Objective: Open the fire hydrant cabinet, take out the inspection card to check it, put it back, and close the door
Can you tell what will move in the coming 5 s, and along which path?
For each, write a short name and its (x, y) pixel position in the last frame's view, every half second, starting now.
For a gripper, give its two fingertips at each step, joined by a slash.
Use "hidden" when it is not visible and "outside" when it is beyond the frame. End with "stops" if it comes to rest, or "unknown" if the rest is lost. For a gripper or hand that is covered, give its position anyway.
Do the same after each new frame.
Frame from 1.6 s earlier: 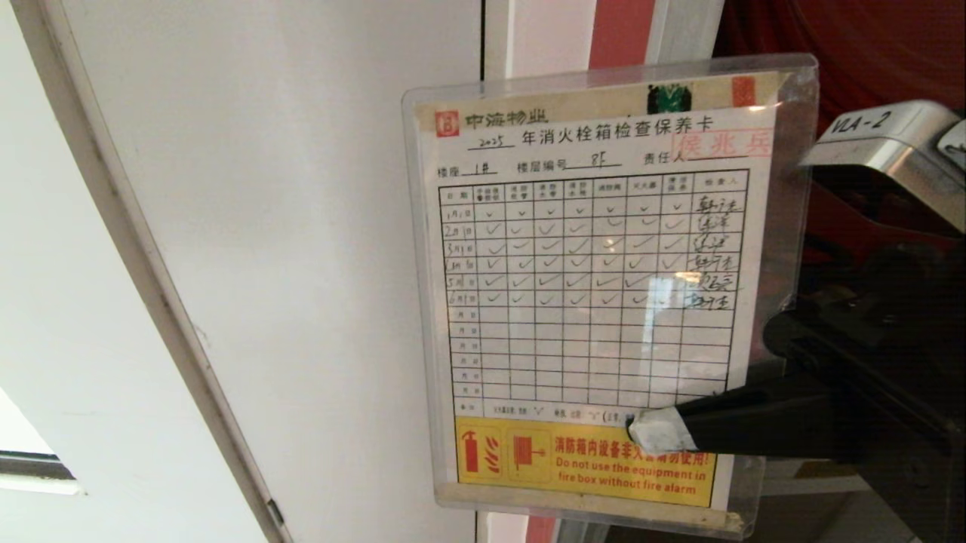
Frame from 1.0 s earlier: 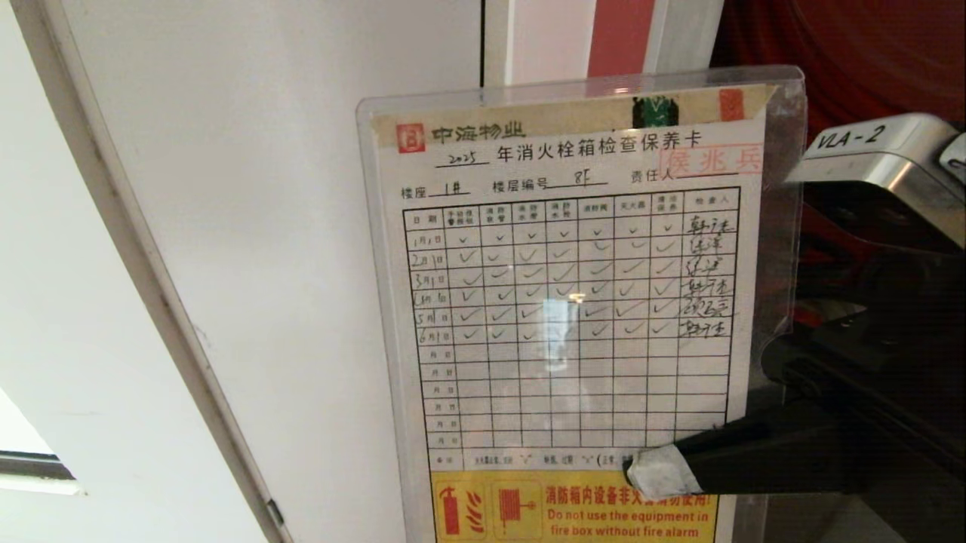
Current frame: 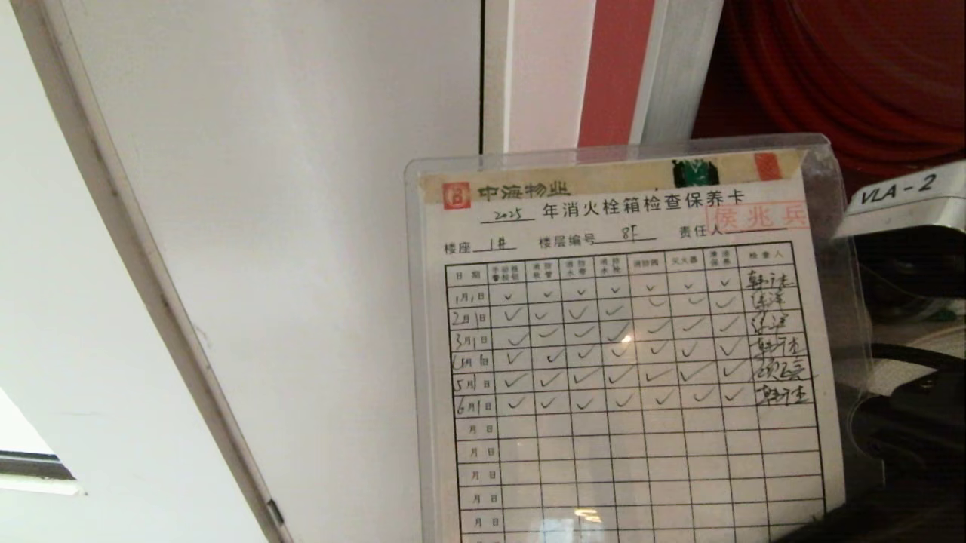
laminated inspection card: (628, 412) (650, 423) (666, 431) (734, 409) (893, 309) (912, 273) (897, 250) (861, 266) (838, 251) (808, 236) (790, 236)
black gripper with white fingertips: (724, 541)/(730, 541) (724, 541)/(730, 541) (726, 541)/(732, 541) (800, 527)/(805, 529) (964, 447)/(964, 453) (964, 345)/(964, 353) (921, 274)/(924, 285) (863, 277)/(866, 286) (839, 251)/(841, 261) (812, 229)/(813, 243) (788, 227)/(789, 241)

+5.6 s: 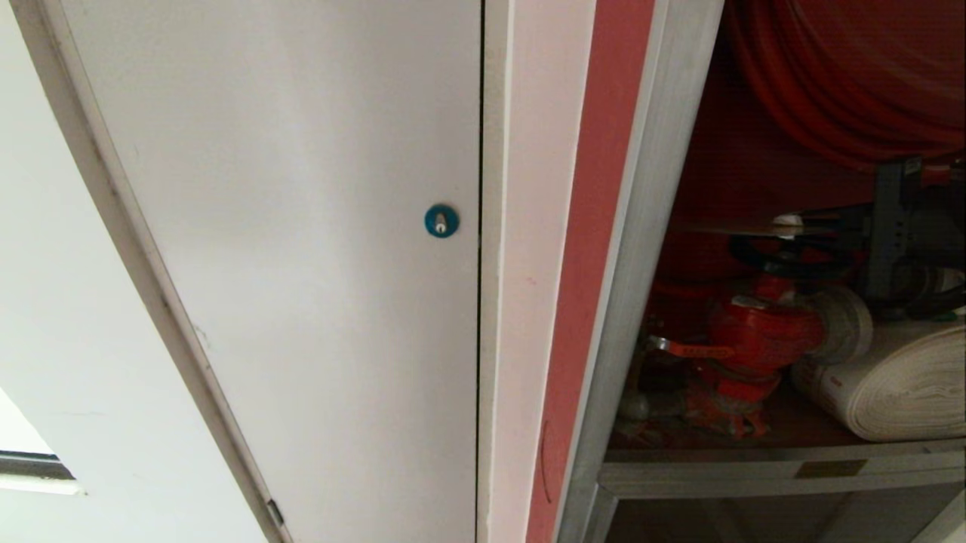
laminated inspection card: (782, 232) (773, 234) (771, 244) (774, 248) stops
black gripper with white fingertips: (773, 220)/(774, 234) (756, 221)/(758, 237) (734, 205)/(737, 268) (750, 230)/(762, 313) (767, 255)/(788, 357) (807, 304)/(820, 353) (782, 306)/(788, 321) (742, 287)/(746, 301) (750, 296)/(755, 310) (861, 323)/(869, 344) outside

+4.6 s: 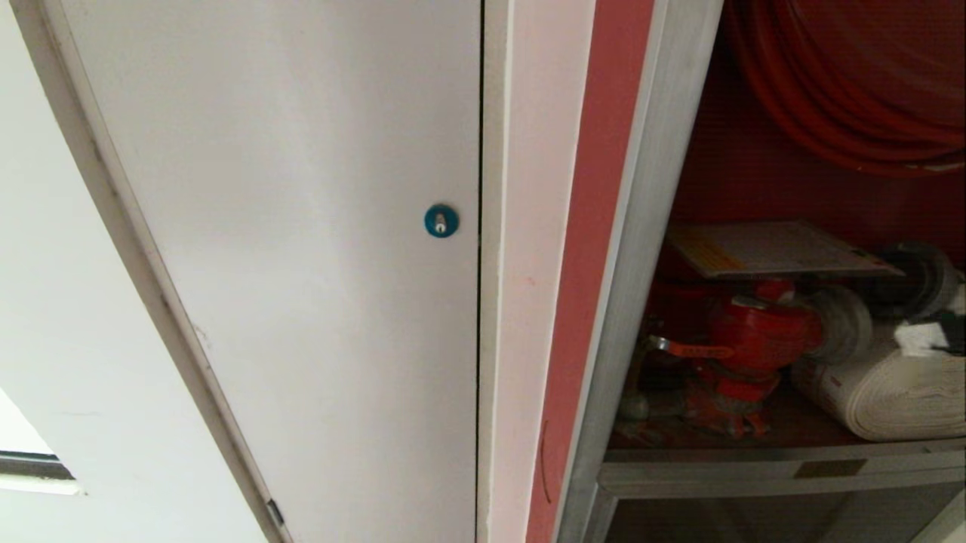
laminated inspection card: (779, 249) (779, 249) (779, 249) (779, 249) (779, 249) (779, 249) (779, 249) (779, 249) (779, 249) (745, 232) (707, 212)

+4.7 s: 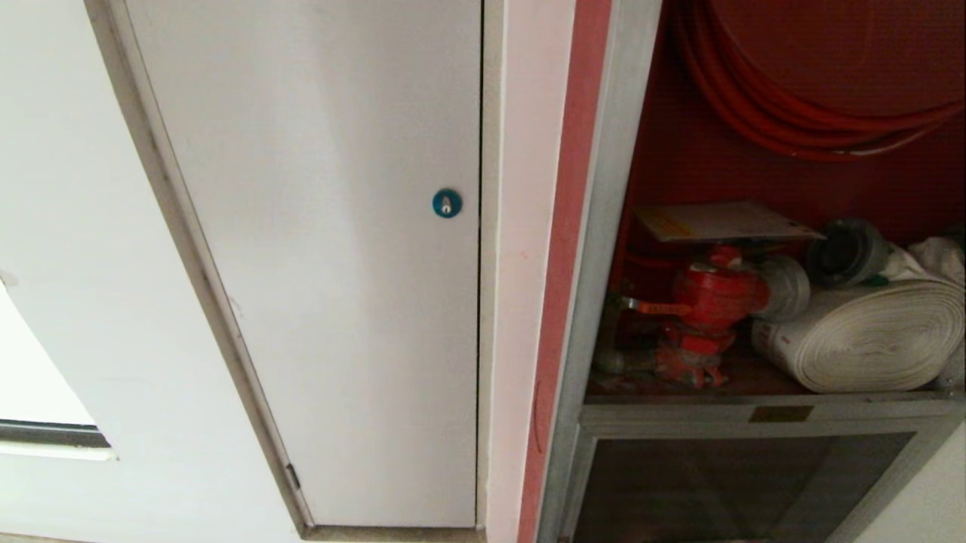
laminated inspection card: (723, 222) (692, 204) (661, 186) (639, 177) stops
frosted cabinet door with metal frame: hidden hidden (964, 226) (953, 192) (950, 179) stops

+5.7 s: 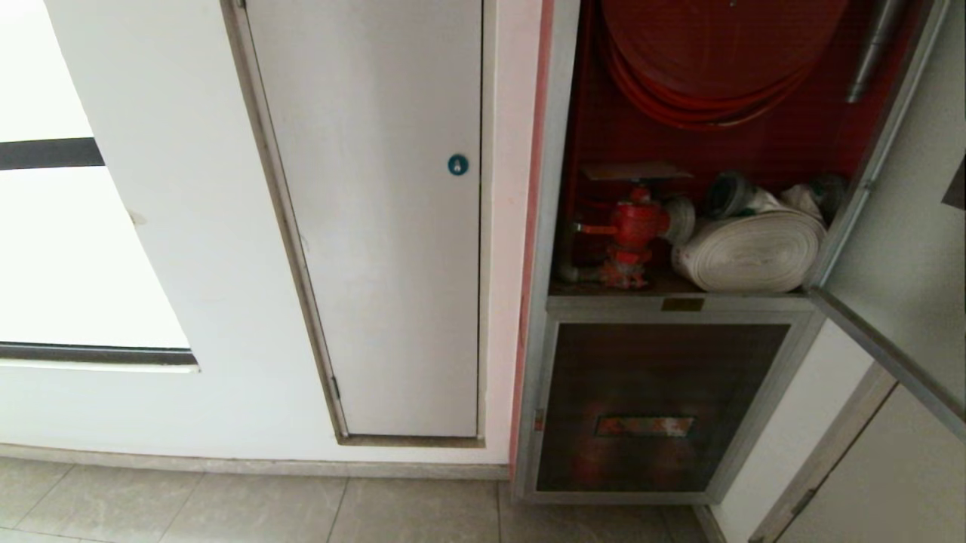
frosted cabinet door with metal frame: (951, 178) (951, 178) (951, 178) (950, 179) (949, 180) (946, 182) (940, 184) (920, 182) (870, 170) (818, 154) (771, 138)
black gripper with white fingertips: outside outside outside outside outside outside outside outside (865, 133)/(862, 143) (805, 141)/(802, 151) (706, 154)/(703, 163)

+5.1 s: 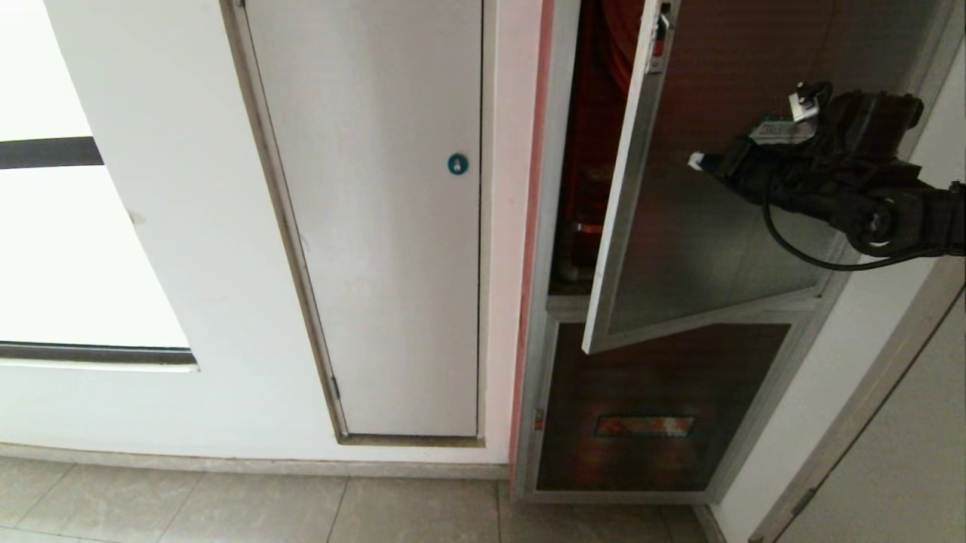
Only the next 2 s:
black gripper with white fingertips: (693, 155)/(690, 164) (711, 167)/(709, 178) (804, 160)/(801, 172) outside outside

